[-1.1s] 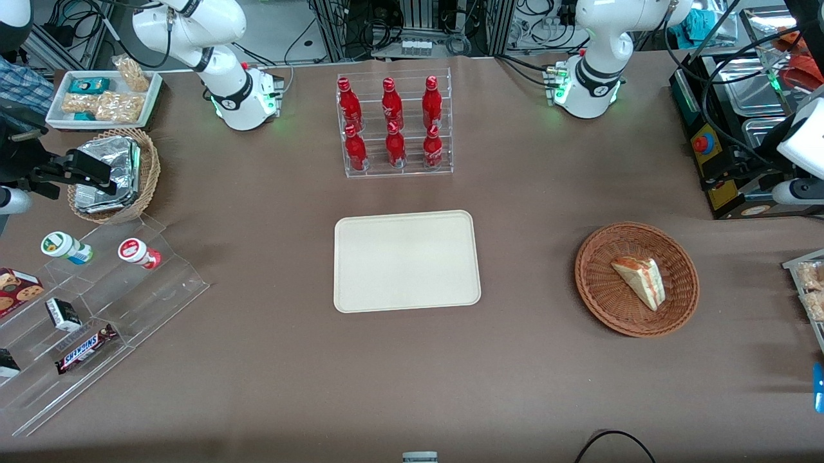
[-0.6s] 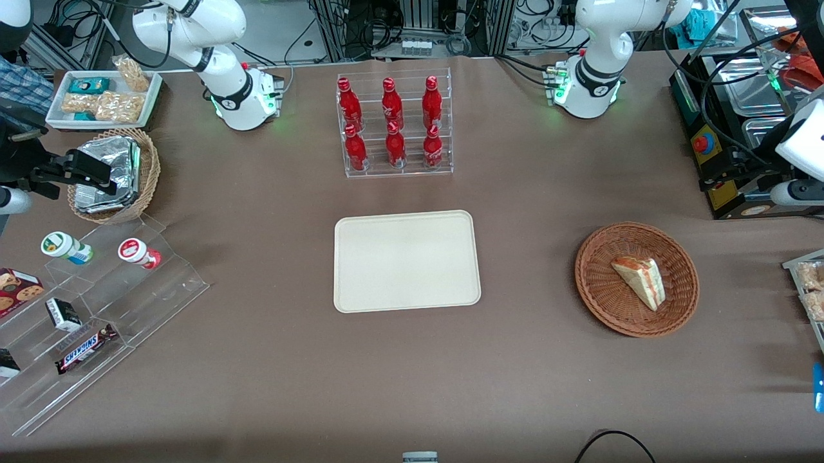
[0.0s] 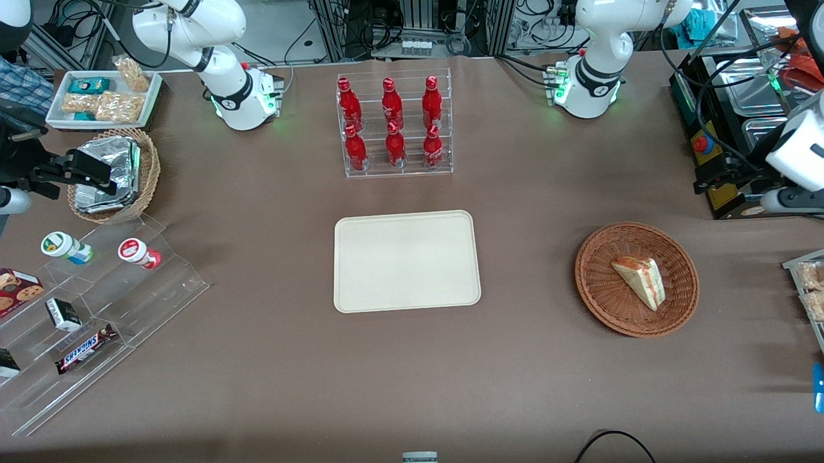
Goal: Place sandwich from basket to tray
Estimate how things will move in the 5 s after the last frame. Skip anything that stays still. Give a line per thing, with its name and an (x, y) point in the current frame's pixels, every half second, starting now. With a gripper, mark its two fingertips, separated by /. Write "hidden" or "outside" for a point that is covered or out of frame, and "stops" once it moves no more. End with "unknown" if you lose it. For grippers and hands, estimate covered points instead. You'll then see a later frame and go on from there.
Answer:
wrapped triangular sandwich: (640, 280) (640, 280) (640, 280) (638, 279) (634, 276) (580, 274) (495, 272) (419, 261) (402, 257) stops
gripper: (697, 190)/(749, 189) (669, 237)/(712, 236) (650, 263)/(684, 251) (639, 280)/(661, 256) (633, 274)/(644, 263) (599, 258)/(605, 255) (493, 248)/(498, 247) (414, 239)/(419, 238) (399, 240)/(404, 239) (389, 243)/(410, 239) (390, 230)/(426, 223)

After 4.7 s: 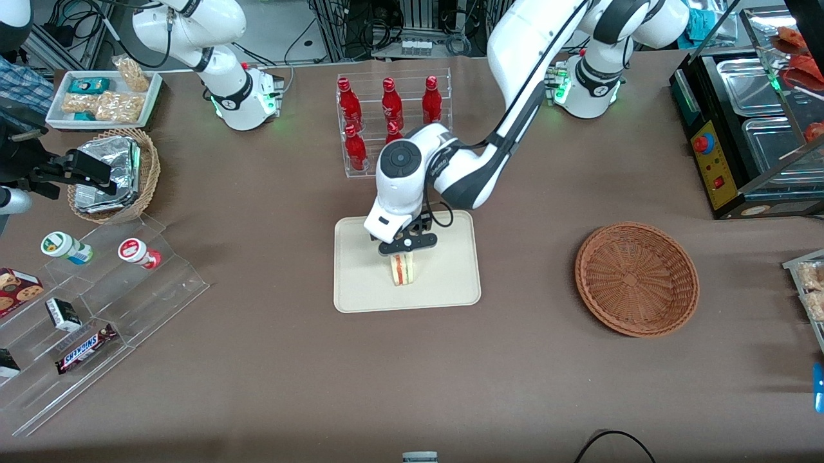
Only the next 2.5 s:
gripper: (385, 241)/(414, 235) (407, 230)/(444, 223) (491, 241)/(531, 233) (562, 230)/(605, 224) (611, 214)/(659, 212) (651, 192)/(702, 196)

